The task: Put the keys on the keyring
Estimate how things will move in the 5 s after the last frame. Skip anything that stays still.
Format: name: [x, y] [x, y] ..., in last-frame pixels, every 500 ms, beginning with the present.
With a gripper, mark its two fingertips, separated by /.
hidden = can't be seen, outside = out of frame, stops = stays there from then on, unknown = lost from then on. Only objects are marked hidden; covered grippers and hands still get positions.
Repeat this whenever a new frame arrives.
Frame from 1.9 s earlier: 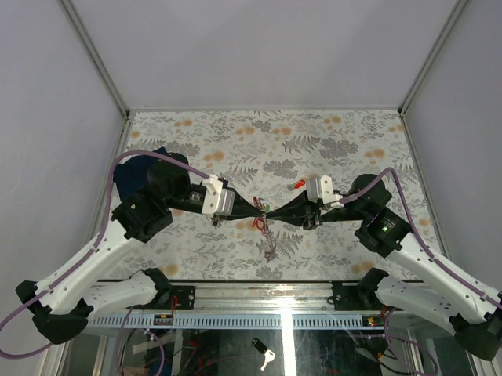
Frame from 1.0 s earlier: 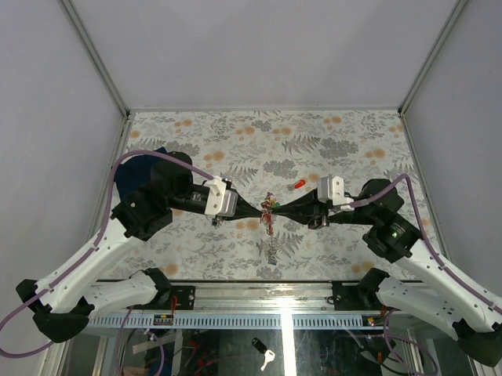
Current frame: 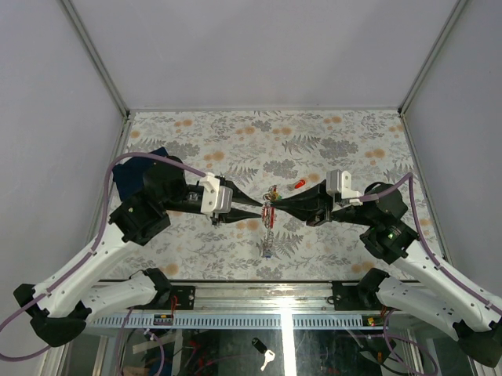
red-handled metal keyring with tagged keys: [269, 216] [269, 215] [270, 218] [266, 215] [262, 212] [262, 217] [254, 223] [256, 224] stops
robot's left gripper: [264, 207]/[263, 215] [267, 202]/[266, 211] [271, 203]/[270, 211] [271, 208]/[271, 209] [261, 200]/[261, 200] [259, 206]/[259, 207] [244, 211]/[244, 211] [248, 214]/[248, 215] stops
robot's right gripper: [272, 202]/[272, 202] [272, 203]/[272, 203] [272, 204]/[272, 204] [272, 206]/[272, 206] [275, 213]/[276, 207] [273, 214]/[274, 207] [274, 219]/[275, 214] [265, 213]/[266, 206] [259, 219]/[260, 211] [255, 222]/[256, 215] [253, 222]/[254, 217]

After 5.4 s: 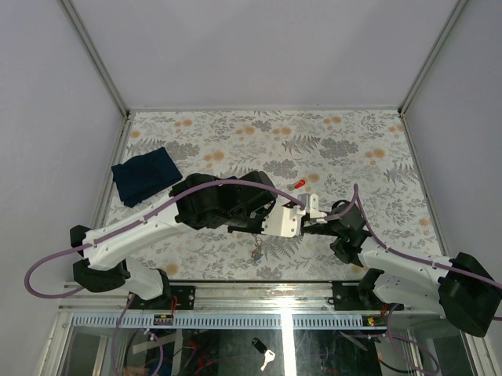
red-handled metal keyring with tagged keys: [259, 226] [261, 226] [255, 230] [259, 224] [259, 219] [259, 218] [261, 218] [263, 217] [265, 217] [266, 218] [272, 217]
robot's left gripper: [250, 216]/[250, 217] [250, 216]/[250, 217] [252, 213]/[251, 218] [249, 211]/[250, 225] [255, 202]/[258, 214] [259, 204]/[261, 217] [259, 206]/[260, 212] [259, 210]/[259, 212] [260, 211]/[260, 212] [262, 208]/[263, 218] [267, 208]/[268, 218]
robot's right gripper: [253, 222]/[254, 216] [253, 220]/[254, 215] [253, 217]/[253, 217] [258, 211]/[258, 211] [260, 204]/[260, 204] [262, 206]/[262, 206] [264, 207]/[264, 207] stops

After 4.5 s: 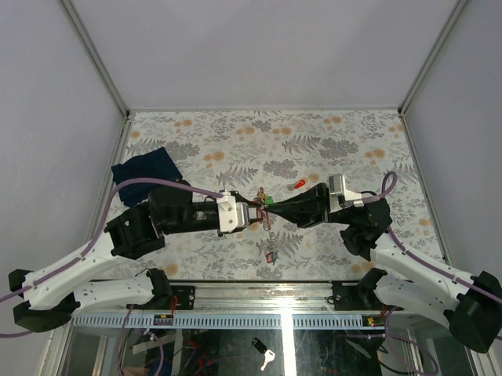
red-handled metal keyring with tagged keys: [266, 219] [272, 216] [274, 215] [269, 211] [258, 208] [262, 207] [266, 206] [267, 207] [268, 209] [267, 211] [270, 213]
robot's left gripper: [262, 208]/[264, 218] [267, 208]/[268, 217] [269, 212]/[269, 214] [266, 209]/[266, 210] [263, 206]/[263, 208] [259, 203]/[259, 210] [257, 205]/[258, 214] [257, 197]/[259, 208] [267, 193]/[268, 202] [270, 196]/[272, 206] [273, 196]/[274, 206]
robot's right gripper: [266, 206]/[266, 206] [266, 207]/[266, 207] [268, 211]/[268, 211] [266, 210]/[266, 207] [263, 207]/[263, 207] [265, 205]/[265, 205] [269, 197]/[269, 197] [272, 192]/[272, 192] [271, 192]/[271, 192] [272, 197]/[272, 197] [274, 199]/[274, 199]

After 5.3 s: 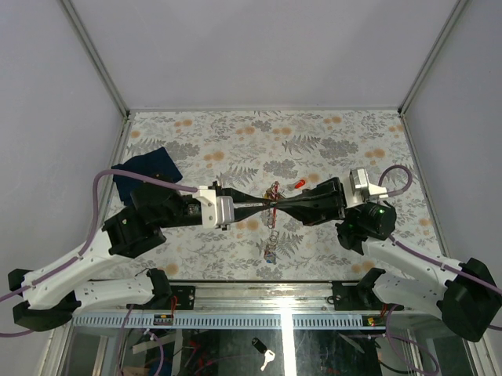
red-handled metal keyring with tagged keys: [272, 215] [269, 216] [266, 217] [263, 217] [259, 218] [259, 217] [260, 217] [261, 217] [262, 217] stops
robot's left gripper: [274, 201]/[274, 204] [272, 204]/[272, 205] [265, 204]/[265, 205] [261, 205]/[261, 206] [260, 206]/[260, 207] [260, 206]/[260, 206] [260, 206]/[260, 207] [257, 204]/[257, 212] [255, 207]/[255, 216] [259, 207]/[259, 217] [259, 209]/[259, 210]
robot's right gripper: [275, 202]/[275, 202] [273, 206]/[273, 205] [271, 206]/[271, 202] [269, 211]/[269, 206] [266, 211]/[266, 205] [263, 212]/[262, 207] [261, 209]/[261, 209] [262, 211]/[262, 211] [264, 211]/[264, 211] stops

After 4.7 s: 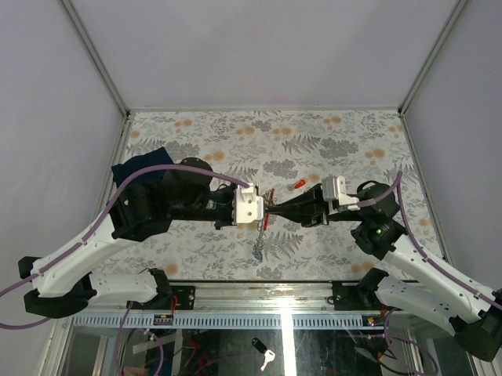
red-handled metal keyring with tagged keys: [264, 218] [267, 217] [268, 216] [268, 211] [268, 205] stops
robot's left gripper: [259, 208]/[259, 214] [259, 207]/[259, 208] [260, 205]/[260, 206] [260, 199]/[260, 200] [260, 187]/[260, 187] [265, 188]/[266, 191] [252, 181]/[257, 192] [261, 188]/[265, 203] [269, 193]/[271, 208] stops
robot's right gripper: [266, 209]/[266, 209] [268, 207]/[268, 207] [269, 204]/[269, 204] [270, 199]/[270, 199] [273, 186]/[273, 186] [276, 174]/[276, 174] [276, 178]/[276, 178] [274, 192]/[274, 192] [274, 194]/[274, 194] [275, 192]/[275, 192] [277, 189]/[277, 189]

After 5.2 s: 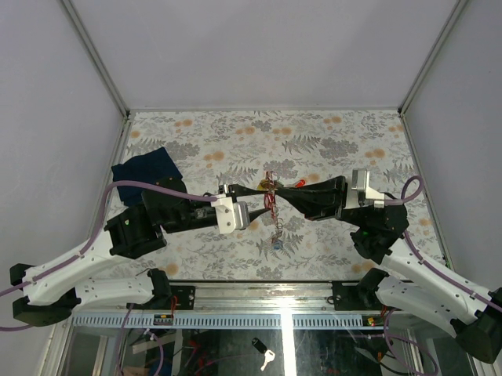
red-handled metal keyring with tagged keys: [271, 204] [274, 203] [273, 203] [274, 210] [272, 215] [270, 215] [271, 212] [269, 213] [267, 215] [264, 216] [269, 220]
robot's left gripper: [270, 195]/[272, 208] [270, 197]/[271, 202] [270, 192]/[273, 203] [274, 196]/[276, 205] [274, 203]/[275, 208] [275, 205]/[275, 206] [271, 201]/[271, 201] [268, 201]/[268, 201] [267, 201]/[267, 202] [266, 200]/[265, 206] [261, 203]/[261, 215]
robot's right gripper: [277, 189]/[277, 189] [277, 188]/[277, 188] [277, 189]/[277, 189] [276, 198]/[276, 198] [277, 205]/[277, 205] [277, 207]/[277, 207] [271, 204]/[271, 203] [269, 204]/[269, 203] [267, 205]/[267, 203] [267, 207]/[267, 207] [270, 213]/[270, 213]

